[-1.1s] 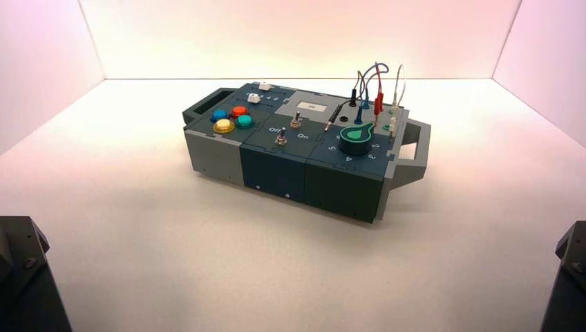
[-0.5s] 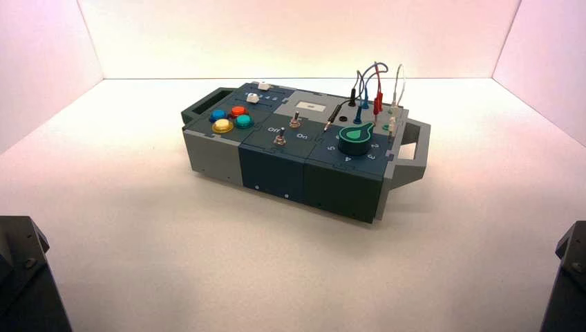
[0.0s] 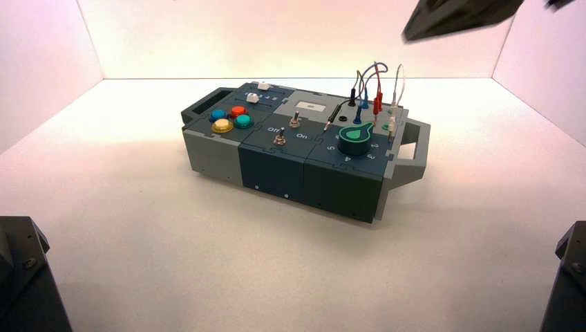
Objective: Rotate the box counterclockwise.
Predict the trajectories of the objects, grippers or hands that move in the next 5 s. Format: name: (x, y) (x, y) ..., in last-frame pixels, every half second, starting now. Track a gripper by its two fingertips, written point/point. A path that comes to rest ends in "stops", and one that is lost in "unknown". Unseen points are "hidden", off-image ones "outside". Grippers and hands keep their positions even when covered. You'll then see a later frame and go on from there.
robot's left gripper: outside (231, 7)/(231, 7) (260, 40)/(261, 40) (266, 47)/(266, 47) (271, 67)/(271, 67) (283, 71)/(283, 71) (285, 81)/(285, 81) (284, 84)/(285, 84) (282, 85)/(283, 85) (280, 85)/(280, 85) (272, 87)/(272, 87)
robot's right gripper: (425, 28)/(425, 28) (409, 57)/(410, 57) (392, 123)/(392, 124) (332, 177)/(333, 177) (335, 189)/(336, 189) (341, 212)/(342, 212) (345, 193)/(346, 193) (355, 209)/(355, 209) (355, 207)/(355, 207) (361, 196)/(362, 196) (365, 191)/(366, 191)

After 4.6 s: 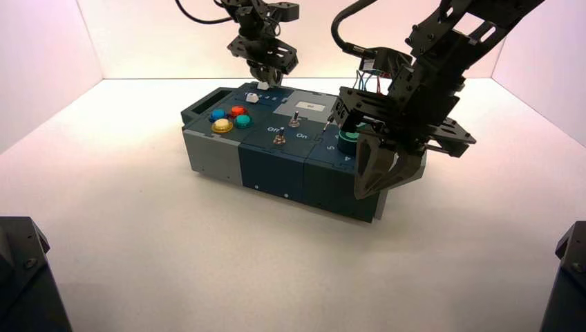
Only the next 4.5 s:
control box with buttons and wires: (301, 147) (300, 146) (298, 146) (295, 145) (292, 146) (288, 148) (284, 149) stops
robot's left gripper: (279, 85)/(279, 85) (271, 87)/(272, 87) (265, 90)/(265, 90) (260, 95)/(260, 95) (253, 103)/(253, 103) (247, 109)/(247, 109) (242, 110)/(242, 110) (236, 93)/(236, 93) (223, 44)/(223, 44) outside
robot's right gripper: (361, 196)/(361, 196) (366, 191)/(366, 191) (372, 188)/(372, 188) (374, 187)/(374, 187) (375, 178)/(375, 178) (382, 168)/(383, 168) (379, 166)/(380, 166) (384, 141)/(385, 141) (400, 85)/(400, 85) (456, 14)/(456, 14)

